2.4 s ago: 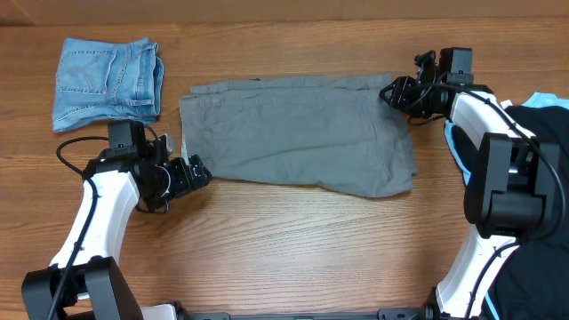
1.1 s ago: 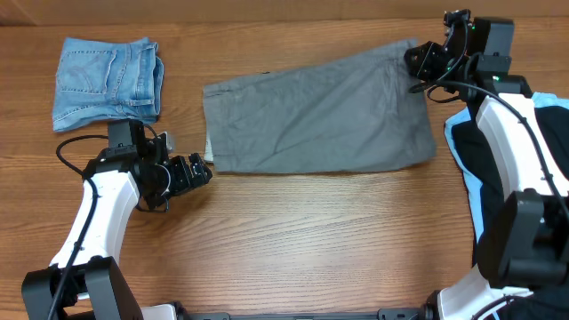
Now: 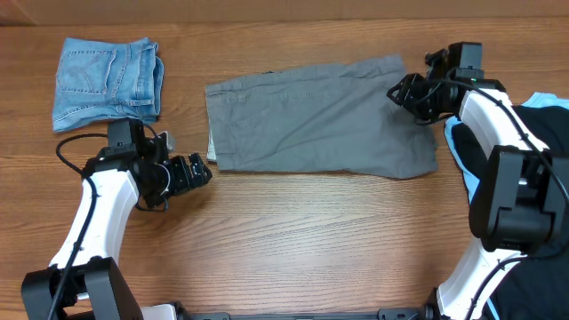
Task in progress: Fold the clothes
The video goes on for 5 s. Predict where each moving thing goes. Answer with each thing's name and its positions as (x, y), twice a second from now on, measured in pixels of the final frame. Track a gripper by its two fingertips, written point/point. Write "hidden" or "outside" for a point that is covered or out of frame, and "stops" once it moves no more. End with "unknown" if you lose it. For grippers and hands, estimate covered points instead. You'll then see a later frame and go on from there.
grey shorts: (325, 122) (325, 122) (325, 122) (316, 125) (295, 134) (286, 142) (286, 150) (286, 155) stops
robot's left gripper: (175, 192)/(209, 174) (166, 176)/(202, 160) (194, 160)/(225, 149) (220, 158)/(220, 158) (182, 169)/(182, 169) (182, 172)/(182, 172) (150, 176)/(176, 167) (146, 136)/(177, 126) (159, 136)/(182, 128) (169, 130)/(184, 123) (178, 122)/(179, 122)
robot's right gripper: (388, 96)/(401, 104) (397, 126)/(411, 137) (405, 143)/(430, 159) (401, 147)/(425, 161) (387, 161)/(410, 171) (400, 199)/(401, 199) (405, 177)/(426, 186) (390, 116)/(408, 124) (387, 122)/(403, 129) (386, 117)/(401, 124) (383, 119)/(398, 125)

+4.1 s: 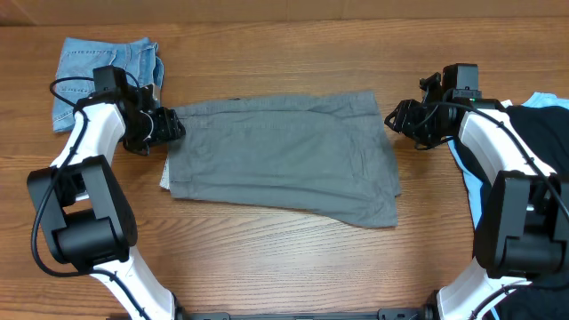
robot's left gripper: (163, 138)/(184, 131) (171, 127)/(183, 121) (178, 122)/(179, 122) (178, 123)/(179, 123) (179, 126)/(180, 125) (161, 106)/(162, 106) (149, 118)/(174, 107) (183, 135)/(194, 131) (154, 129)/(183, 120) (146, 134)/(174, 122) (145, 135)/(173, 123)
robot's right gripper: (386, 122)/(403, 130) (386, 116)/(401, 123) (382, 119)/(396, 126) (369, 124)/(378, 128) (377, 123)/(377, 123) (391, 90)/(392, 90) (388, 100)/(405, 109) (382, 144)/(396, 154) (383, 105)/(399, 111) (372, 114)/(383, 120) (366, 122)/(369, 123)

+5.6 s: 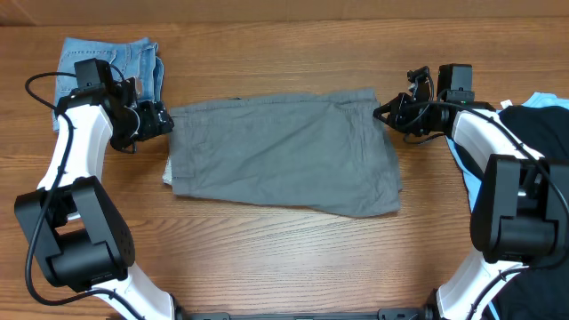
robot's left gripper: (141, 137)/(172, 124) (175, 137)/(185, 131) (181, 130)/(181, 130) (170, 110)/(171, 110) (160, 110)/(178, 103) (163, 131)/(180, 121) (184, 141)/(197, 138) (183, 150)/(185, 150) (205, 135)/(205, 134) (217, 171)/(217, 171) (204, 161)/(210, 160)
robot's right gripper: (376, 114)/(376, 114) (375, 116)/(375, 116) (378, 116)/(378, 116) (387, 87)/(387, 87) (388, 80)/(397, 85) (401, 128)/(414, 140) (388, 176)/(403, 184) (412, 197)/(415, 199) (383, 154)/(386, 155) (385, 193)/(385, 194) (408, 187)/(408, 187)

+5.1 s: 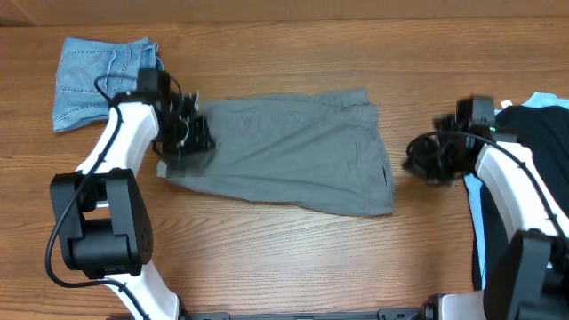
grey shorts: (283, 150) (283, 150) (294, 155) (303, 157) (306, 157) (306, 157) (306, 157) (308, 158) (311, 159) stops
robot's left gripper: (207, 144)/(215, 142) (228, 115)/(235, 115) (202, 129)/(211, 128) (194, 139)/(209, 135) (149, 151)/(182, 133) (156, 161)/(188, 145) (174, 153)/(202, 140) (197, 146)/(210, 138) (199, 156)/(216, 144) (197, 160)/(216, 145) (187, 172)/(211, 157)
robot's right gripper: (400, 162)/(400, 162) (338, 137)/(339, 137) (367, 177)/(367, 177) (392, 182)/(392, 183) (370, 155)/(375, 157) (357, 173)/(361, 174) (356, 176)/(360, 178) (356, 177)/(360, 178) (357, 181)/(360, 182) (340, 162)/(341, 163) (318, 181)/(319, 182)

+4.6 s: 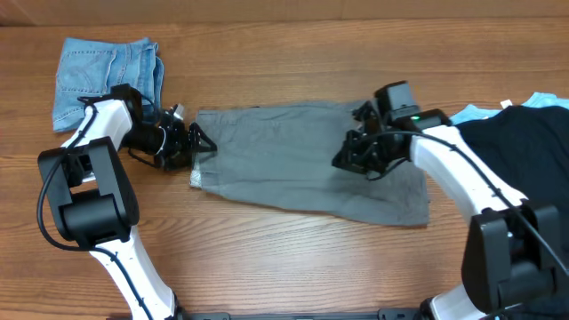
grey shorts: (315, 160) (312, 161) (310, 162) (290, 161) (207, 155) (223, 160) (233, 164) (238, 165) (238, 165) (240, 166) (247, 170)
robot's left gripper: (194, 166)/(214, 150) (189, 171)/(212, 157) (222, 164)/(226, 162) (194, 166)/(195, 166) (137, 120)/(137, 120) (197, 126)/(199, 125) (235, 149)/(258, 149) (221, 126)/(246, 122) (229, 118)/(229, 118) (263, 135)/(263, 135) (204, 123)/(205, 123)
robot's right gripper: (331, 165)/(332, 165) (318, 182)/(319, 183) (316, 181)/(318, 182) (330, 182)/(330, 183) (359, 157)/(360, 158) (361, 157)/(362, 157) (362, 157)/(362, 157) (362, 157)/(363, 158) (359, 155)/(360, 155) (339, 141)/(342, 141) (260, 163)/(261, 163)

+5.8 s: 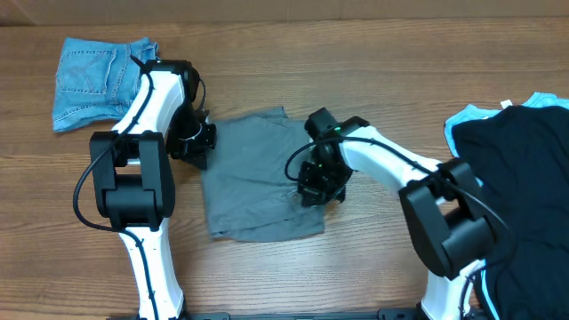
grey shorts: (260, 178) (260, 178) (260, 178) (261, 177) (283, 169) (297, 164) (297, 169) (302, 173) (310, 172) stops
robot's left gripper: (203, 168)/(204, 167) (211, 142)/(221, 141) (209, 135)/(227, 134) (209, 135)/(227, 134) (206, 139)/(229, 137) (217, 144)/(239, 142) (229, 147)/(241, 147) (232, 155)/(234, 155) (237, 152)/(254, 149) (238, 153)/(259, 150) (242, 159)/(261, 157)
robot's right gripper: (306, 203)/(306, 203) (272, 187)/(294, 186) (254, 212)/(274, 217) (271, 217)/(272, 217) (339, 192)/(339, 193) (339, 185)/(353, 191) (314, 211)/(322, 214) (354, 210)/(361, 213) (357, 183)/(370, 188) (346, 184)/(359, 190) (338, 188)/(350, 191)

